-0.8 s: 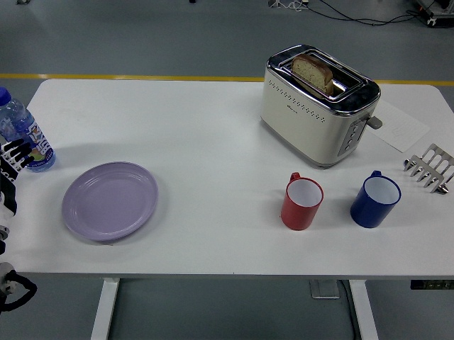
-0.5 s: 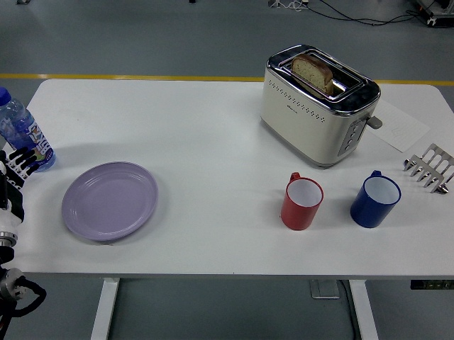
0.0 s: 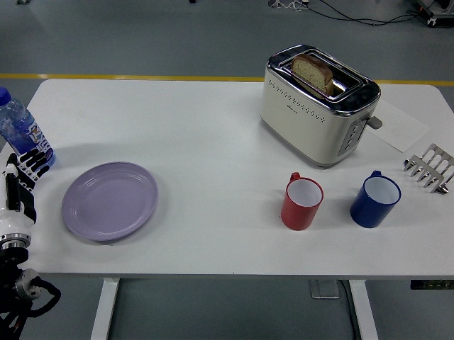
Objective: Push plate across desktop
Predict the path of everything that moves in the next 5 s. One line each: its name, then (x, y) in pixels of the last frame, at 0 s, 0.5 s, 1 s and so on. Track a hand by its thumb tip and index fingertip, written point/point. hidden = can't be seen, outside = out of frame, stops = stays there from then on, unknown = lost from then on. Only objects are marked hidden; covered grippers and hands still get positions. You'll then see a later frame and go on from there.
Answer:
purple plate: (110, 201) (110, 201) (110, 201) (114, 199) (129, 197) (147, 197) (166, 198) (183, 199) (196, 200) (206, 202) (211, 203)
black and white robot hand: (13, 155)/(37, 151) (24, 161)/(48, 157) (33, 167)/(57, 161) (49, 165)/(72, 161) (67, 162)/(89, 158) (89, 160)/(111, 158) (110, 159)/(131, 157) (130, 157)/(151, 156) (145, 154)/(165, 154) (158, 152)/(178, 153) (165, 152)/(185, 154)

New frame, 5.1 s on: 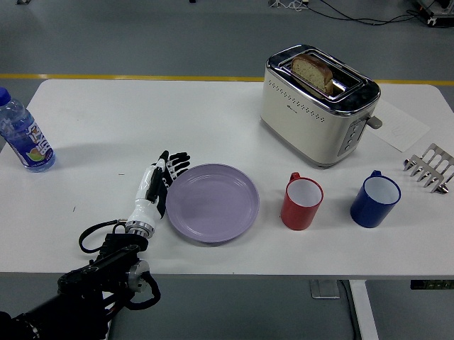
black and white robot hand: (166, 152)/(186, 154) (152, 137)/(172, 138) (93, 109)/(118, 106) (21, 103)/(49, 99) (1, 124)/(29, 121) (0, 136)/(21, 132) (0, 136)/(16, 131) (0, 136)/(15, 131) (0, 137)/(19, 132) (1, 140)/(26, 135) (4, 140)/(33, 135)

